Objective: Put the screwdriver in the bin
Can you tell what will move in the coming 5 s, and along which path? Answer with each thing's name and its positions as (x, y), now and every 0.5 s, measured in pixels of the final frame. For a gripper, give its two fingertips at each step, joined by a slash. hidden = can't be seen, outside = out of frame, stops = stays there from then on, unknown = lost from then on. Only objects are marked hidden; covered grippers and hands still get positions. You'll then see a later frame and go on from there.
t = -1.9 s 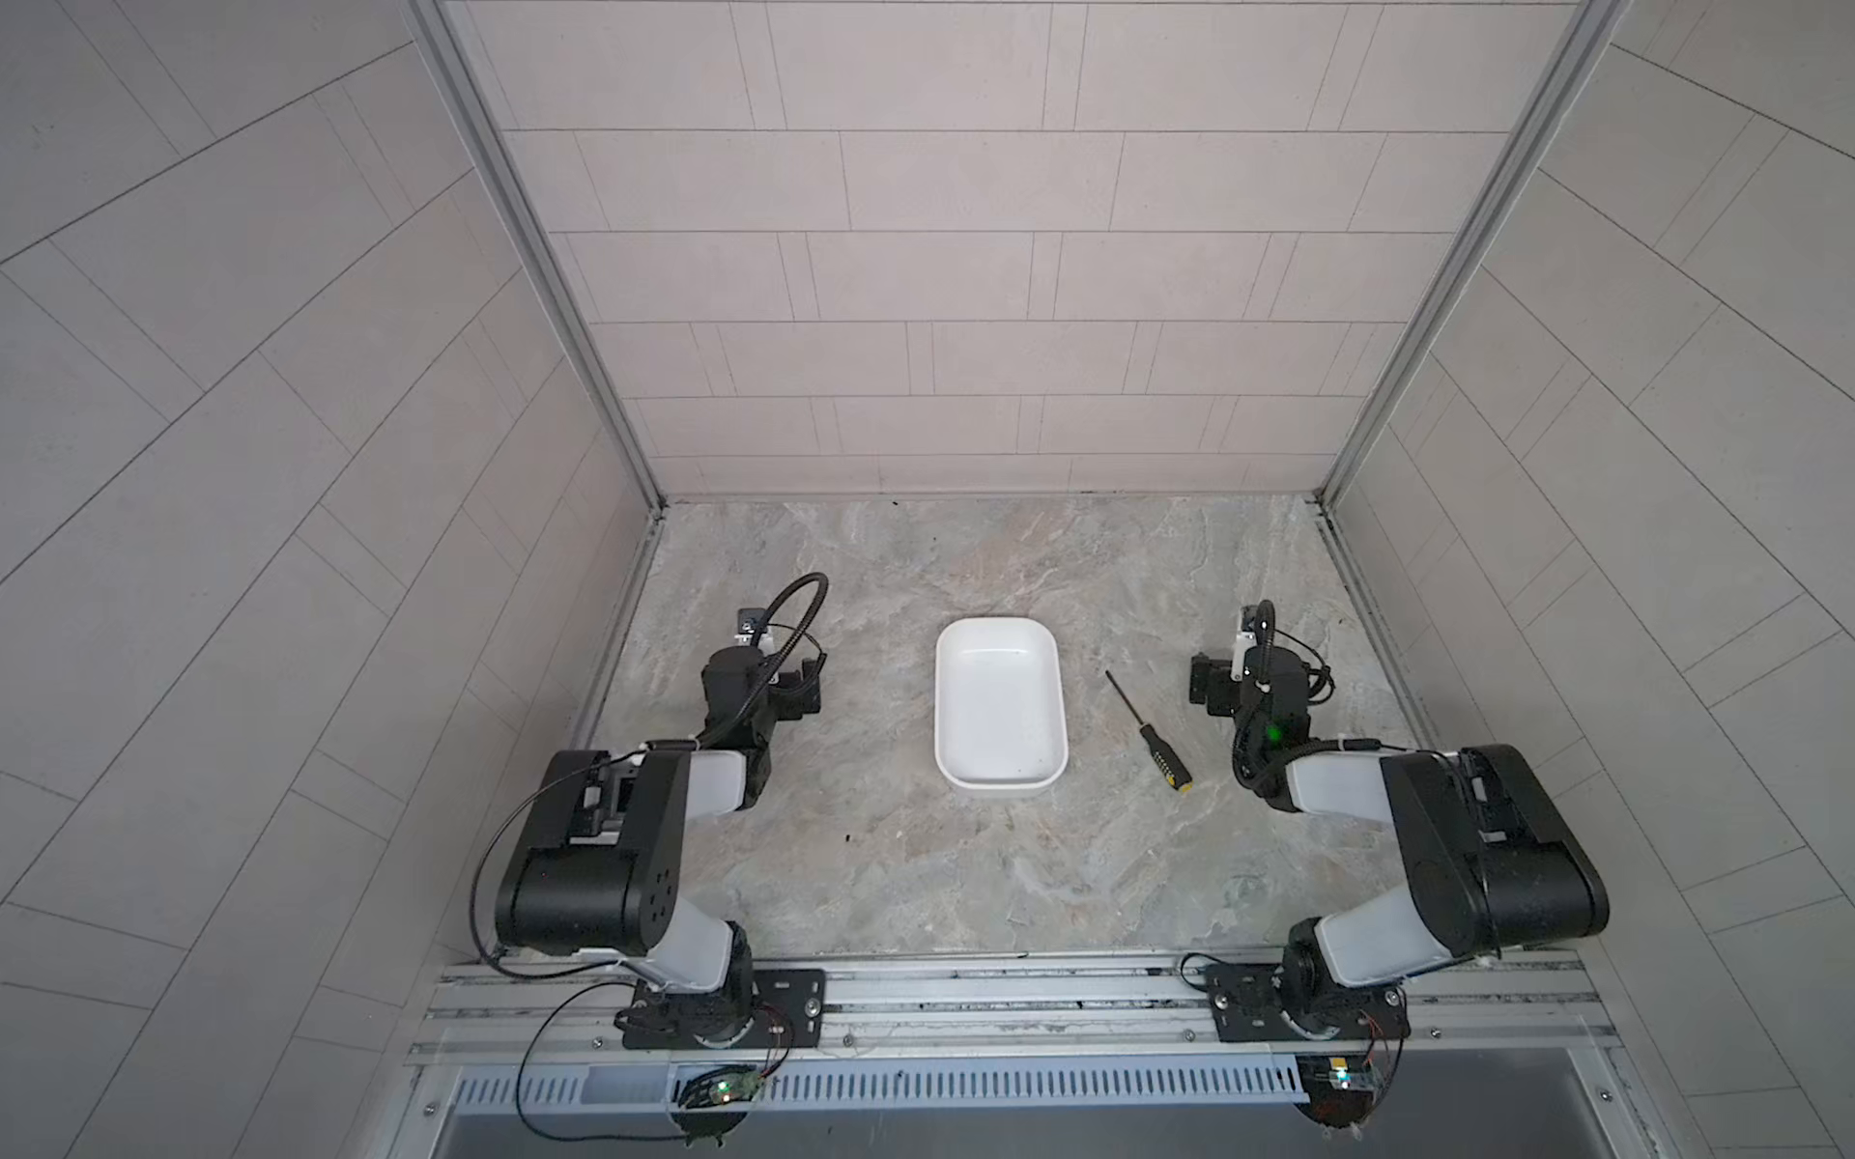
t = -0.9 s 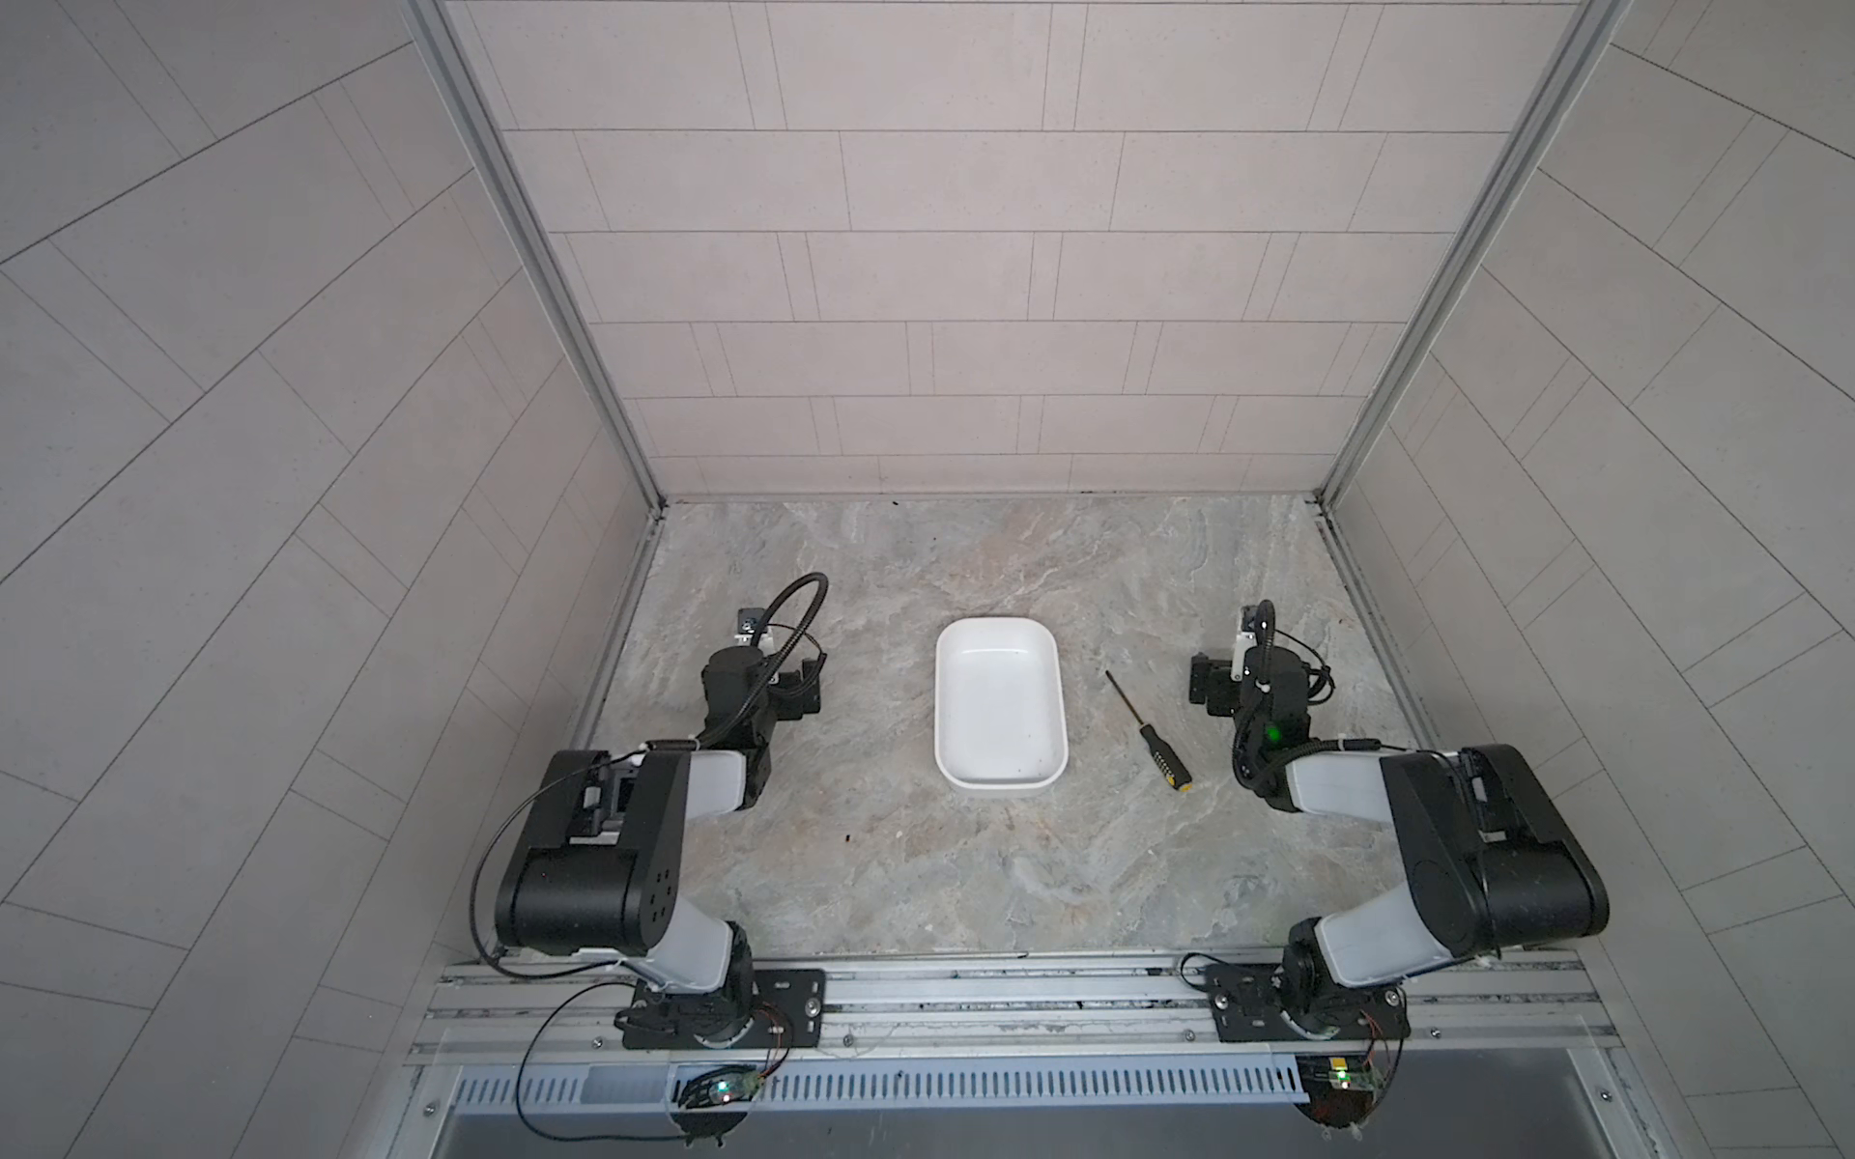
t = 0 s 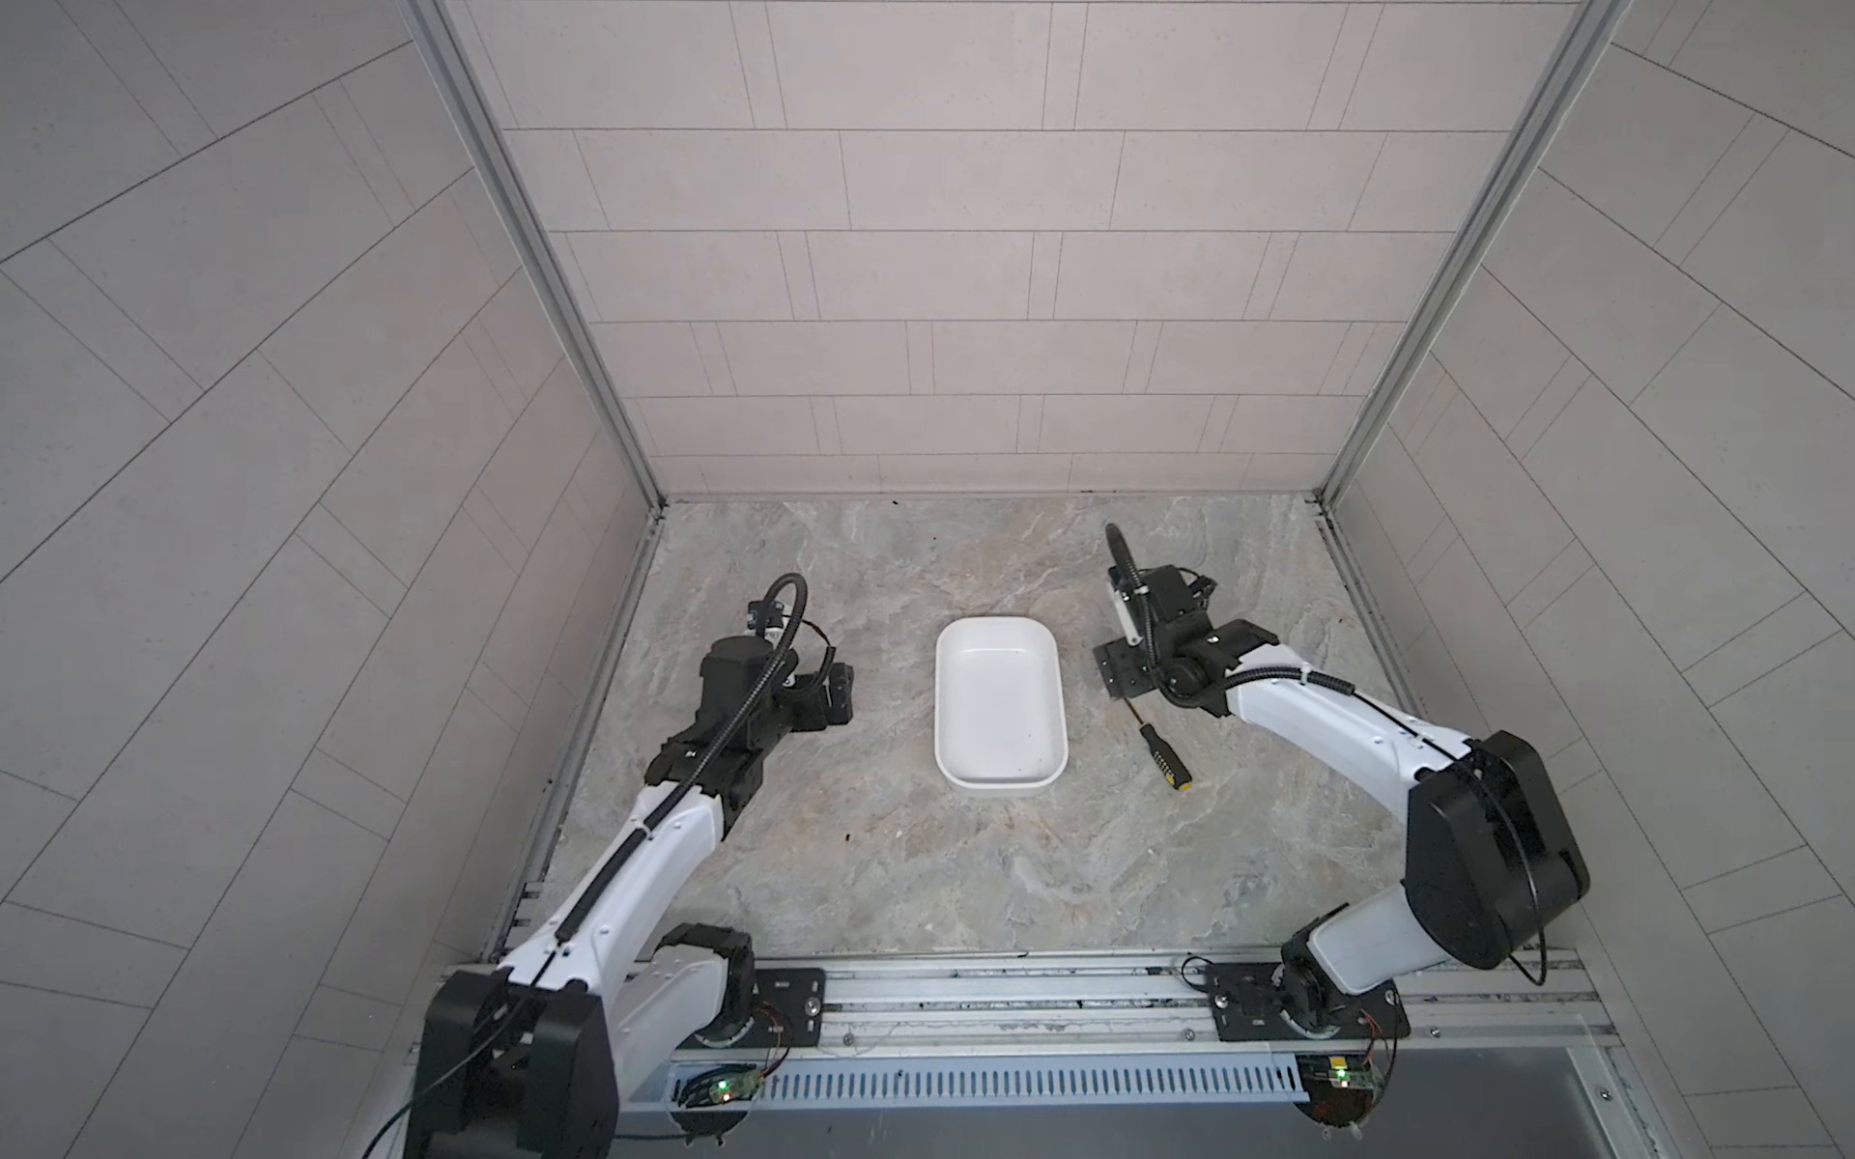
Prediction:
black and yellow screwdriver: (1151, 733) (1151, 733) (1151, 733) (1152, 733) (1153, 733) (1123, 706) (1086, 673) (1036, 690) (1016, 705) (1005, 717) (1003, 725)
left gripper: (846, 669)/(846, 719) (857, 709)/(852, 760) (865, 726)/(859, 779) (872, 729)/(867, 783) stops
right gripper: (1113, 693)/(1104, 652) (1130, 744)/(1140, 708) (1140, 766)/(1157, 736) (1146, 767)/(1163, 745) (1152, 768)/(1170, 754) (1123, 749)/(1140, 738) (1086, 726)/(1101, 714) (1039, 738)/(1056, 726) (1019, 748)/(1036, 737) (1008, 757)/(1025, 745) (1005, 760)/(1023, 748)

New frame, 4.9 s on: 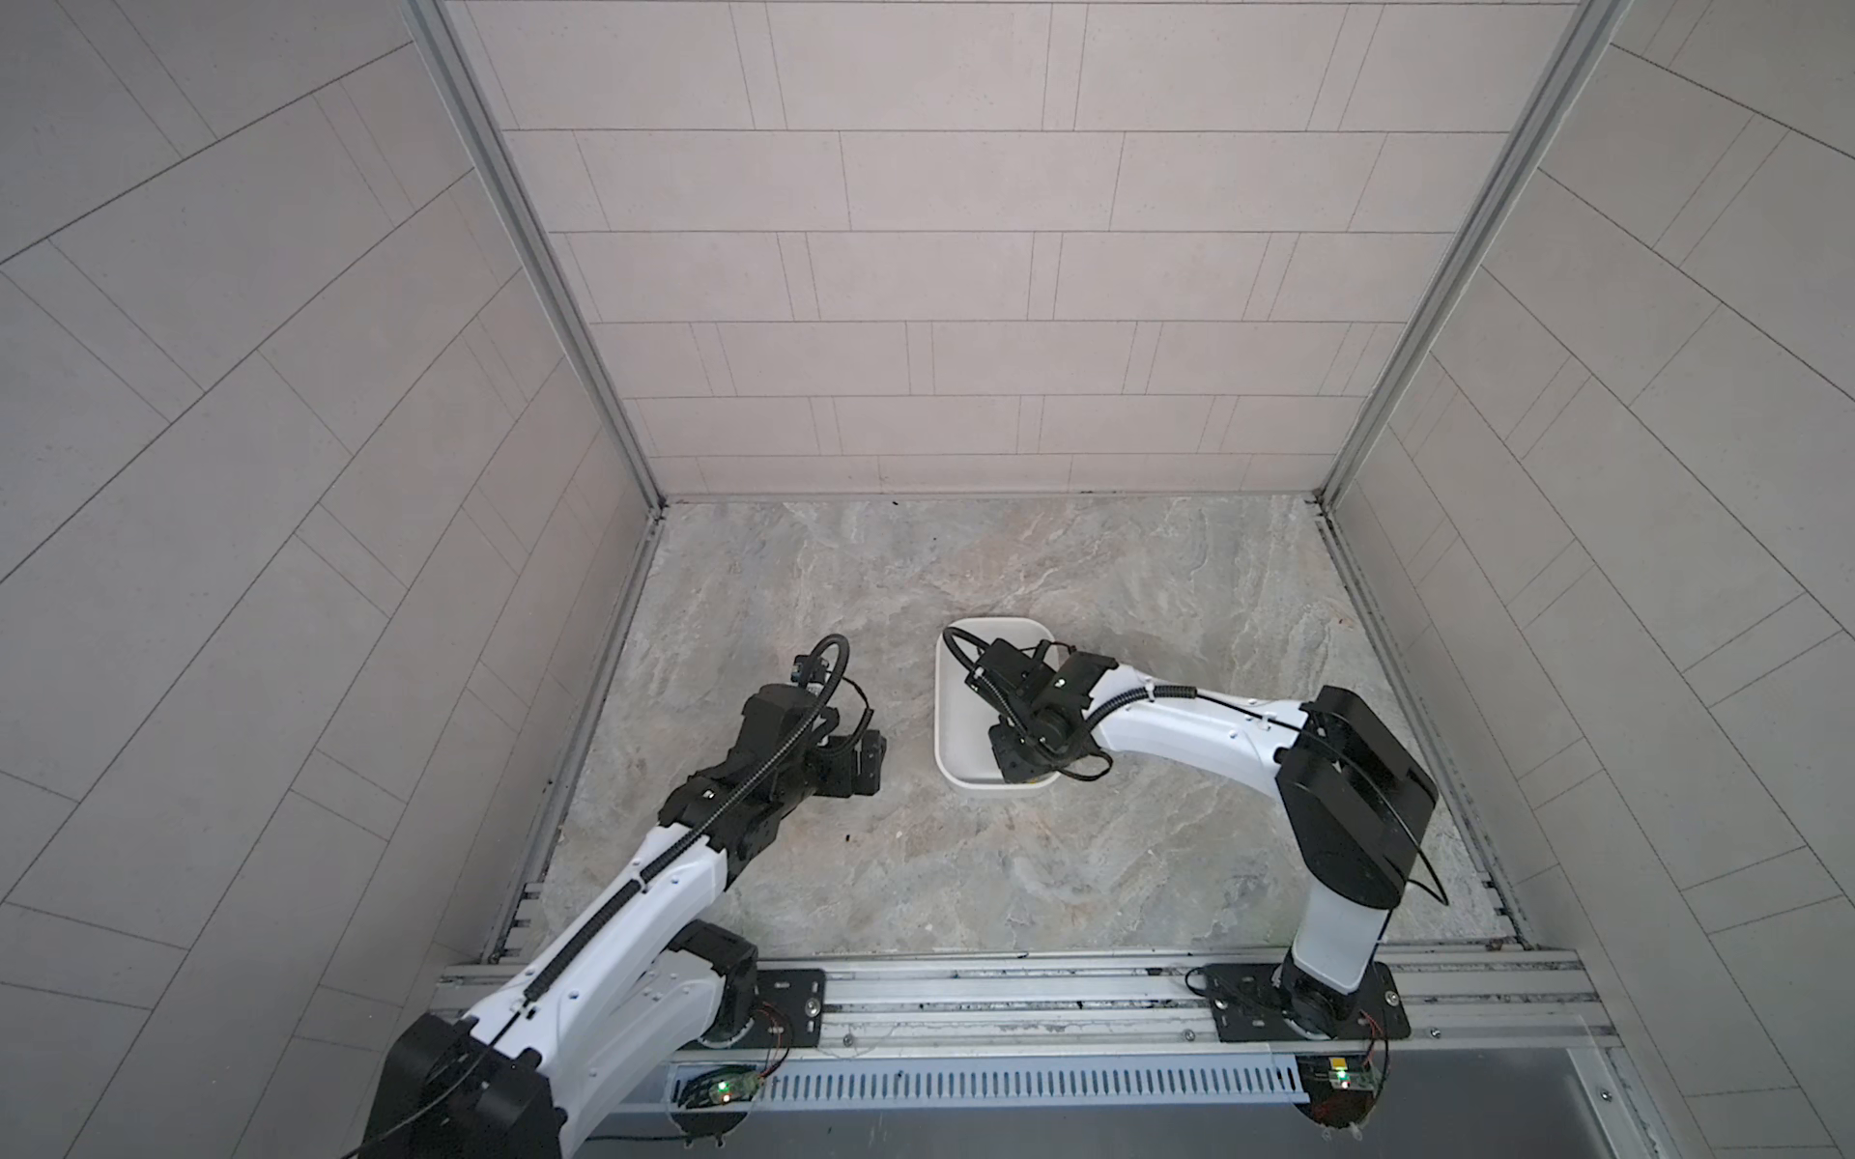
left gripper: (881, 733)/(875, 788) (881, 733)/(875, 788) (881, 733)/(875, 788) (881, 733)/(875, 788) (866, 712)/(863, 767) (852, 685)/(847, 738) (825, 669)/(819, 719) (808, 660)/(804, 708) stops
right gripper: (1006, 759)/(1023, 748) (1003, 762)/(1020, 750) (997, 765)/(1023, 745) (999, 760)/(1023, 736) (1113, 717)/(1113, 678) (1211, 720)/(1213, 673) (1226, 714)/(1230, 669) (1221, 707)/(1224, 665) (1217, 705)/(1220, 661) (1205, 697)/(1208, 652) (1200, 693)/(1203, 649)

